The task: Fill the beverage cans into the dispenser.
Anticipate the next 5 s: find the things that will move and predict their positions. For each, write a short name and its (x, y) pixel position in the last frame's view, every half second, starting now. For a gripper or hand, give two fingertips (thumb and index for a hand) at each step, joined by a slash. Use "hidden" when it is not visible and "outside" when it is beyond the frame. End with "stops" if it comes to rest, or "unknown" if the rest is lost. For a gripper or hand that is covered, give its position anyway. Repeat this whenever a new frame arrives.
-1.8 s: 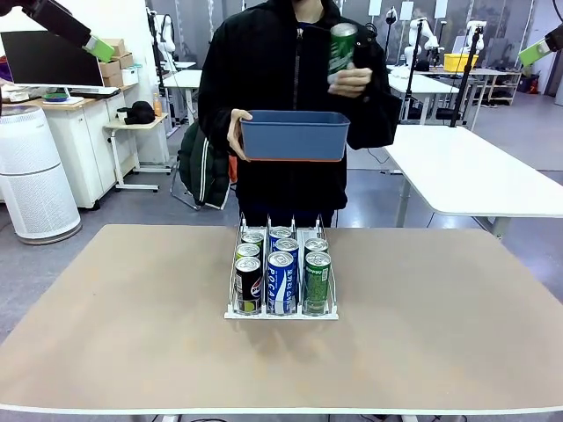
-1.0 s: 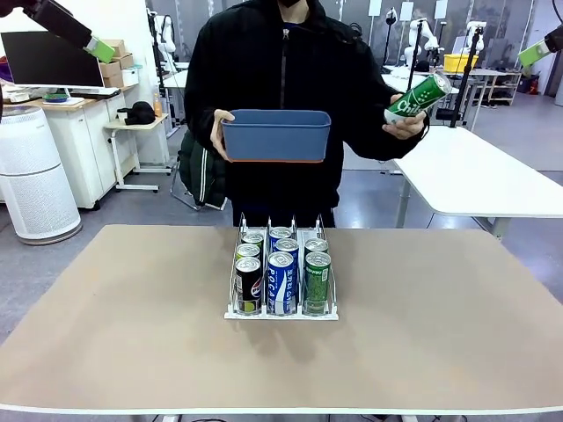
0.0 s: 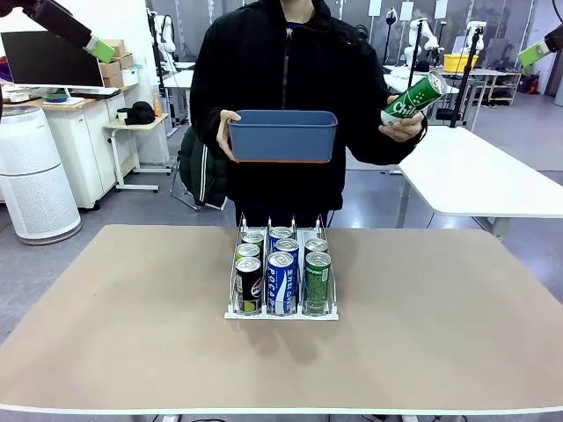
green Chilsung cider can: (414, 99) (420, 101) (425, 103) (428, 103) (428, 102) stops
hand on the right: (389, 98)/(393, 125) (394, 101)/(398, 127) (399, 103)/(403, 129) (401, 103)/(406, 130) (400, 103)/(406, 130) (402, 103)/(407, 129) (403, 102)/(408, 129) (403, 102)/(408, 128) stops
robot's right gripper: (529, 58)/(518, 63) (525, 58)/(513, 63) (485, 66)/(473, 71) (462, 74)/(452, 82) (452, 84)/(441, 91) (447, 90)/(437, 96) (444, 92)/(435, 98) (440, 97)/(435, 100) (437, 97)/(436, 98) (440, 95)/(435, 98) (440, 93)/(433, 96)

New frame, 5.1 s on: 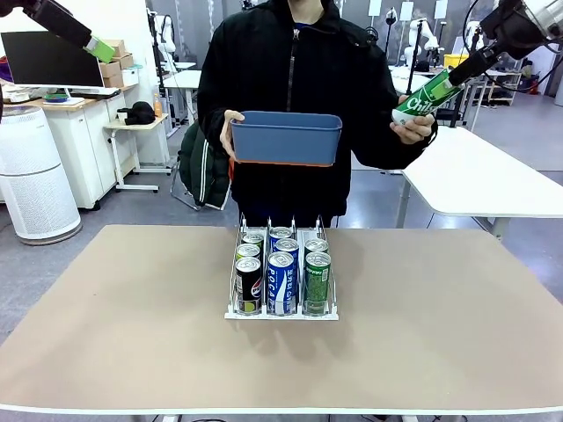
green Chilsung cider can: (427, 98) (427, 98) (427, 99) (427, 99) (441, 108) (446, 163) (452, 217) (435, 246) (433, 248) (399, 267) (373, 276)
hand on the right: (401, 98)/(406, 125) (405, 85)/(434, 127) (409, 74)/(458, 128) (414, 73)/(463, 126) (358, 113)/(347, 169) (348, 116)/(341, 165) (338, 119)/(336, 161) stops
robot's right gripper: (440, 93)/(433, 96) (440, 94)/(433, 97) (440, 94)/(433, 97) (440, 94)/(433, 97) (453, 100)/(449, 105) (480, 136)/(486, 149) (458, 202)/(468, 217) (439, 229)/(450, 244) (439, 230)/(450, 244) (403, 250)/(407, 267) (376, 264)/(379, 285)

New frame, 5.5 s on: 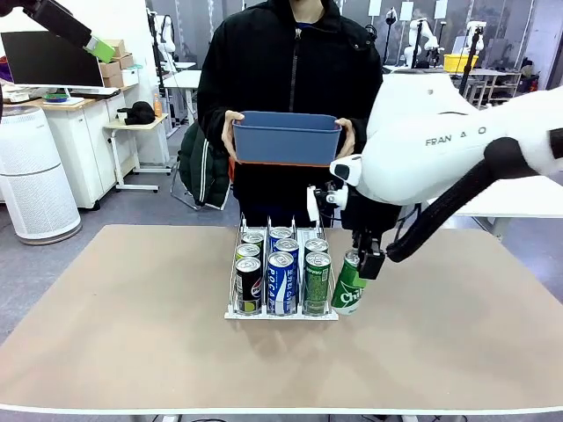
green Chilsung cider can: (351, 282) (339, 284) (338, 285) (329, 279) (320, 273) (317, 275) (317, 283) stops
green soda can: (317, 283) (317, 283) (317, 283) (315, 276) (313, 268) stops
green soda can: (315, 268) (315, 268) (315, 268) (315, 262) (314, 256) stops
robot's right gripper: (356, 264)/(359, 283) (342, 266)/(344, 285) (341, 267)/(344, 285) (330, 261)/(331, 279) (323, 251)/(323, 269) (320, 258)/(321, 275) (320, 262)/(321, 279) (320, 259)/(322, 280) (320, 255)/(322, 283) (321, 245)/(322, 272) (325, 235)/(322, 260)

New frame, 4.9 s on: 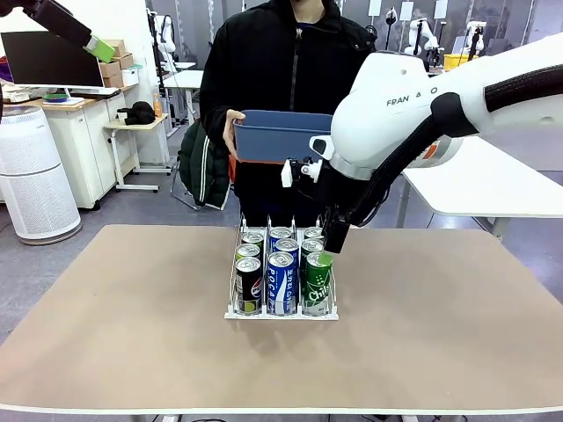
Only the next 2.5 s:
robot's right gripper: (325, 235)/(323, 260) (324, 236)/(322, 262) (333, 179)/(326, 201) (367, 113)/(358, 133) (404, 66)/(393, 83) (427, 46)/(415, 59)

